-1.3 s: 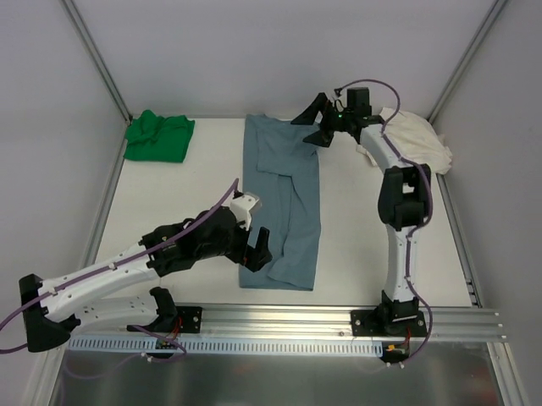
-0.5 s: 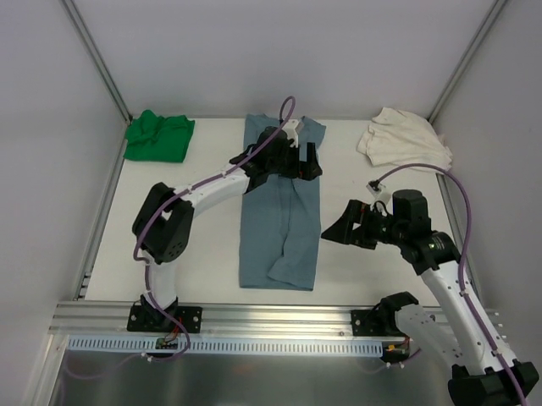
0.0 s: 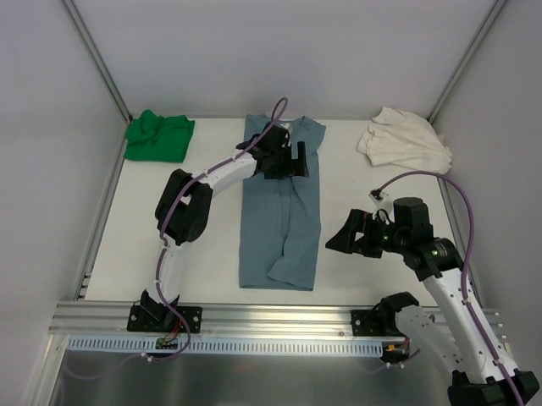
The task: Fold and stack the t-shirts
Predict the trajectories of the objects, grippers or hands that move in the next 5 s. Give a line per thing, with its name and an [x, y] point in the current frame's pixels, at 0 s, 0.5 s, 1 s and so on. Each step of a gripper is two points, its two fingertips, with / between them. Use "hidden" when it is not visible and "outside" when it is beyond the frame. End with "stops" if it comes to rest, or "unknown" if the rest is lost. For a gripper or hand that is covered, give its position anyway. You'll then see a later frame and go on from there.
robot's left gripper: [284, 178]/[309, 175] [281, 184]/[304, 179] [287, 181]/[309, 176] [290, 180]/[312, 174] [301, 180]/[302, 180] [297, 172]/[298, 172] [283, 163]/[307, 159] [260, 180]/[285, 177] [262, 178]/[284, 170] [266, 164]/[286, 155] [266, 169]/[285, 159]

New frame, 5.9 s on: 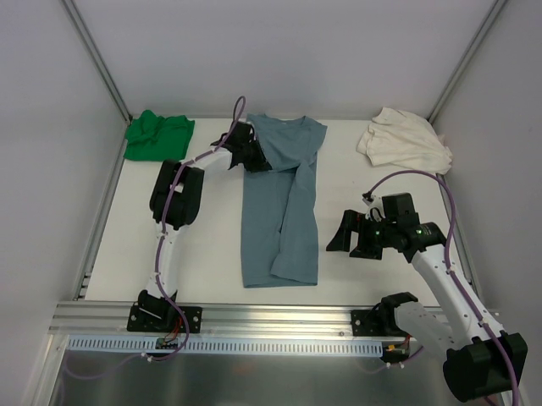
robot's left gripper: [270, 167]/[270, 167] [255, 152]/[256, 152] [246, 160]/[266, 149] [265, 203]/[289, 200] [252, 264]/[274, 264] [272, 266]/[291, 267] [287, 272]/[288, 272] [280, 278]/[302, 280] [247, 274]/[276, 276] [235, 284]/[262, 285] [262, 282]/[263, 282]
robot's right gripper: [328, 248]/[350, 254] [328, 249]/[350, 254] [327, 248]/[349, 255] [316, 249]/[336, 256] [319, 249]/[339, 254] [321, 252]/[342, 257] [321, 253]/[342, 258] [322, 252]/[342, 258] [318, 271]/[338, 279] [304, 273]/[320, 282] [309, 284]/[309, 284]

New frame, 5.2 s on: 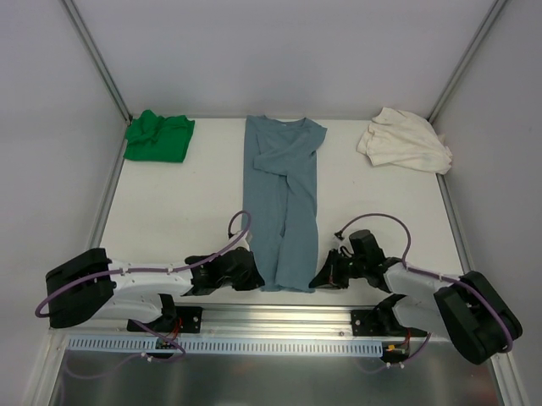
blue-grey t-shirt: [281, 204] [282, 210] [283, 216] [283, 209] [280, 194] [279, 192] [279, 193] [279, 193] [279, 193] [278, 193] [278, 197]
robot's left gripper: [261, 282]/[262, 282] [256, 293]/[257, 293] [262, 302]/[263, 302] [261, 274]/[262, 274] [253, 242]/[255, 242] [255, 212]/[259, 212] [236, 193]/[264, 190] [229, 246]/[254, 242] [232, 249]/[255, 246] [240, 240]/[261, 237] [249, 245]/[249, 245]
robot's right gripper: [309, 285]/[309, 285] [318, 290]/[318, 290] [322, 297]/[322, 297] [319, 275]/[319, 275] [314, 249]/[314, 249] [309, 217]/[309, 217] [310, 178]/[330, 188] [311, 239]/[332, 249] [308, 246]/[328, 256] [304, 242]/[317, 251] [309, 252]/[309, 252]

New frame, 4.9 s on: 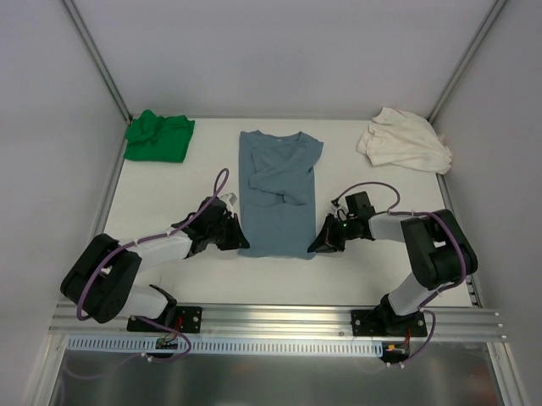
blue-grey t-shirt: [278, 194] [277, 210] [277, 225] [276, 219] [276, 202] [275, 190] [274, 181] [274, 181] [273, 182] stops
robot's left gripper: [248, 244]/[249, 244] [246, 261]/[247, 261] [249, 285]/[250, 285] [250, 259]/[251, 259] [245, 217]/[246, 217] [241, 165]/[242, 164] [224, 163]/[246, 152] [234, 132]/[254, 121] [250, 162]/[264, 147] [237, 149]/[255, 138] [229, 188]/[250, 183]
robot's right gripper: [308, 250]/[308, 250] [311, 267]/[311, 267] [319, 284]/[319, 284] [318, 273]/[318, 273] [312, 209]/[312, 209] [307, 159]/[307, 159] [301, 142]/[313, 158] [292, 117]/[304, 131] [281, 148]/[291, 165] [285, 153]/[297, 169] [270, 167]/[294, 170]

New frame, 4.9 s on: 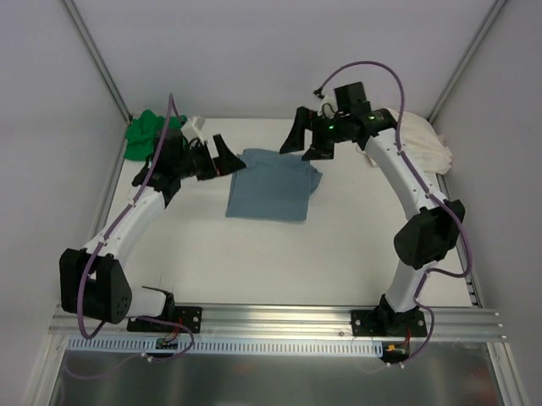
blue-grey t-shirt: [272, 185] [274, 186] [291, 191] [325, 200] [325, 200] [325, 200] [325, 201] [326, 207] [322, 215] [320, 218] [320, 219]
robot's left gripper: [225, 168]/[246, 164] [229, 215]/[252, 218] [224, 229]/[248, 229] [224, 229]/[249, 229] [227, 230]/[251, 230] [226, 233]/[250, 233] [226, 233]/[250, 233] [226, 236]/[250, 236] [252, 242]/[273, 238] [264, 230]/[279, 220] [277, 219]/[287, 205]
robot's right gripper: [280, 153]/[302, 159] [267, 211]/[293, 204] [288, 211]/[314, 208] [327, 214]/[354, 214] [278, 199]/[307, 191] [273, 216]/[300, 209] [273, 226]/[298, 220] [289, 224]/[289, 224] [295, 230]/[295, 230] [298, 237]/[298, 237] [296, 238]/[296, 238]

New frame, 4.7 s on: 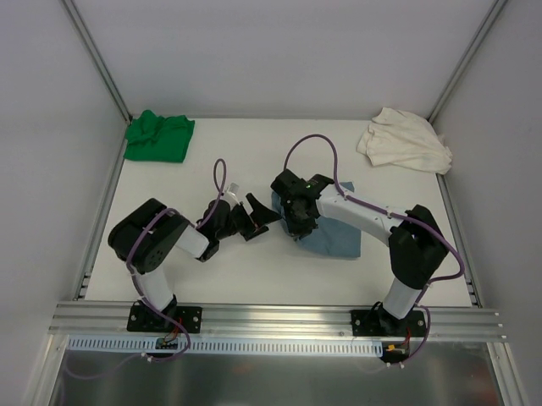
blue-grey t-shirt: [321, 218] [319, 220] [321, 221] [313, 216] [287, 199] [260, 175] [226, 151] [201, 138] [186, 133] [171, 126] [164, 124]
robot's left gripper: [269, 226]/[281, 215] [282, 216]/[291, 201] [292, 206]/[292, 205] [291, 204]/[292, 204] [261, 187]/[261, 186] [239, 150]/[240, 150] [207, 129]/[208, 128] [174, 121]/[175, 121] [169, 108]/[170, 108] [147, 105]/[148, 105] [151, 96]/[152, 96]
robot's right gripper: [297, 237]/[297, 237] [295, 238]/[295, 238] [293, 239]/[294, 239] [286, 245]/[316, 240] [319, 244]/[351, 240] [330, 246]/[361, 244] [332, 252]/[362, 251] [336, 251]/[365, 252] [331, 252]/[360, 254] [329, 254]/[358, 256] [324, 253]/[352, 255]

